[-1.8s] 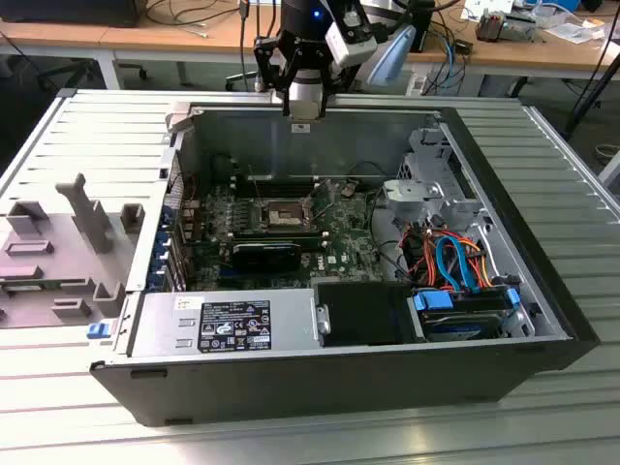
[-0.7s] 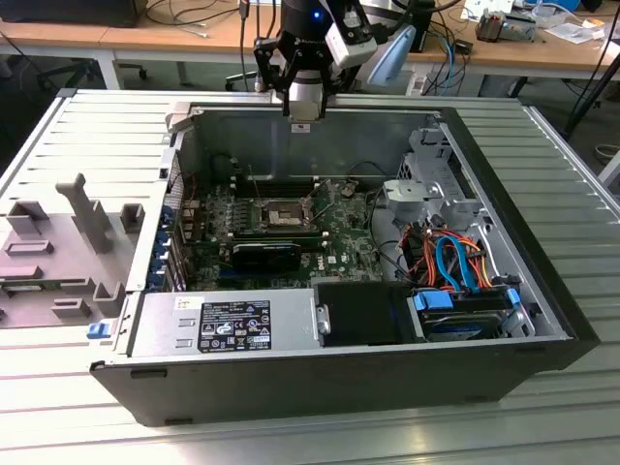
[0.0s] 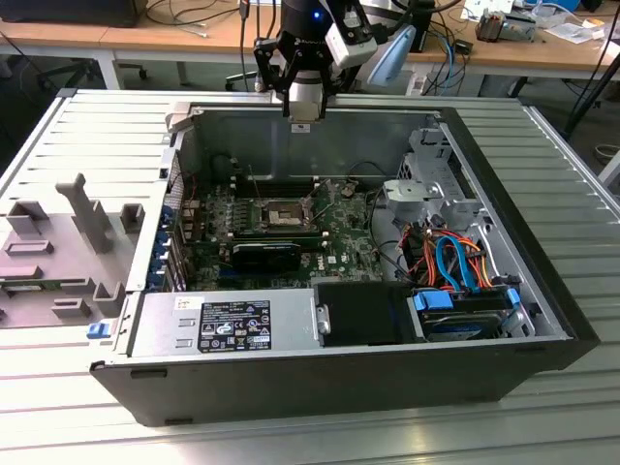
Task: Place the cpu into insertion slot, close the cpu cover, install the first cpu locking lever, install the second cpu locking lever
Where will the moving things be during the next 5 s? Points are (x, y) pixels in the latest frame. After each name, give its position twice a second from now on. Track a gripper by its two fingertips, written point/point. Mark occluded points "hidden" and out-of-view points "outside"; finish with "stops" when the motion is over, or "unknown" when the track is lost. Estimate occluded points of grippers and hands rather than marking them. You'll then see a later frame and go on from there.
square silver CPU: (304, 111) (304, 112) (304, 112) (304, 113) (304, 114) (303, 119) (303, 121) (303, 123) stops
gripper: (319, 116)/(288, 115) (319, 117)/(288, 115) (319, 117)/(288, 116) (319, 118)/(288, 116) (319, 118)/(288, 117) (318, 124)/(288, 123) (318, 125)/(288, 123) (318, 127)/(288, 126) stops

